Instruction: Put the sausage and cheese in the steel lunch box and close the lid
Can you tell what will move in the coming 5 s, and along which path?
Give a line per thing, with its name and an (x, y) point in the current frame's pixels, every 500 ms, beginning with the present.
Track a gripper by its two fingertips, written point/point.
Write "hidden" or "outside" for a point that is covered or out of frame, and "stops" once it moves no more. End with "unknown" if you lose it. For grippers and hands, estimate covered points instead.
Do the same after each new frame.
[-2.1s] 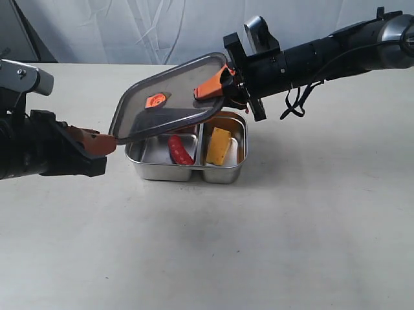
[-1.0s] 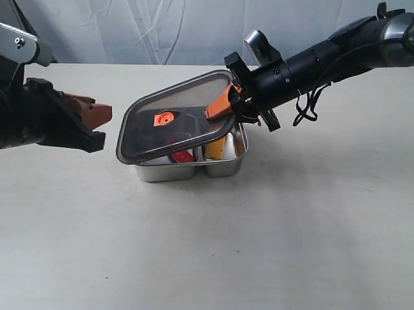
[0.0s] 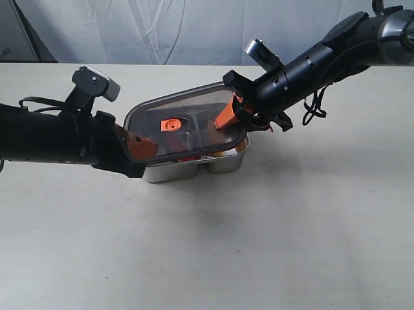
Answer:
dark translucent lid with orange valve: (186, 123) (188, 123) (190, 123) (195, 126) (195, 126) (195, 126) (195, 126) (193, 127) (190, 129) (191, 130) (204, 130)
steel lunch box: (193, 143) (195, 142) (196, 141) (197, 139) (197, 139) (197, 139) (197, 139) (194, 140) (193, 142) (192, 142) (204, 141)
red sausage: (184, 147) (184, 146) (185, 145) (186, 143) (186, 143) (186, 143) (186, 143) (185, 143) (184, 144) (184, 144) (193, 145)
yellow cheese wedge: (219, 138) (220, 136) (221, 134) (223, 130) (223, 130) (223, 130) (223, 130) (223, 132) (224, 139) (224, 140) (234, 139)
robot's left gripper: (157, 150)/(157, 150) (166, 157)/(166, 157) (169, 163)/(169, 164) (166, 164)/(166, 165) (165, 164)/(165, 165) (157, 134)/(157, 134) (102, 108)/(102, 108) (86, 132)/(86, 132) (90, 118)/(90, 119) (132, 133)/(132, 133) (140, 138)/(140, 138)
robot's right gripper: (220, 128)/(231, 134) (222, 127)/(235, 134) (224, 128)/(237, 134) (227, 119)/(252, 130) (238, 103)/(265, 111) (254, 112)/(274, 115) (279, 123)/(279, 123) (253, 145)/(253, 145) (267, 159)/(267, 159) (271, 148)/(271, 148) (272, 147)/(272, 147)

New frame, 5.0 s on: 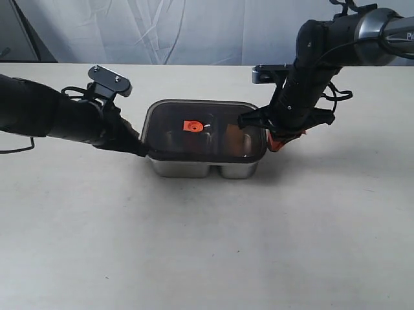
robot's left gripper: (140, 138)/(140, 138) (157, 101)/(157, 101) (176, 142)/(176, 142) (169, 126)/(170, 127) (179, 83)/(179, 83) (129, 151)/(130, 152) (83, 259)/(83, 259) (71, 218)/(71, 218) outside outside outside
robot's right gripper: (272, 147)/(272, 147) (253, 115)/(253, 115) (243, 138)/(243, 138) (241, 115)/(241, 115) (253, 83)/(253, 83) (250, 126)/(250, 126) (265, 199)/(265, 199) (263, 195)/(263, 195) (263, 195)/(263, 195) (263, 195)/(263, 195) (304, 130)/(304, 130)

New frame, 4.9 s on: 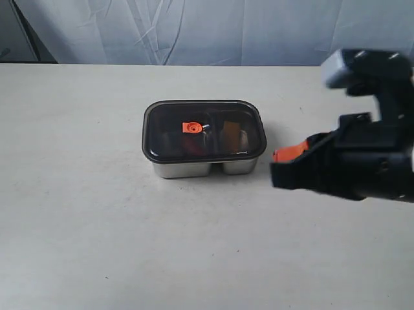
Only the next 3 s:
robot's right gripper: (277, 161)/(277, 161) outside outside stops

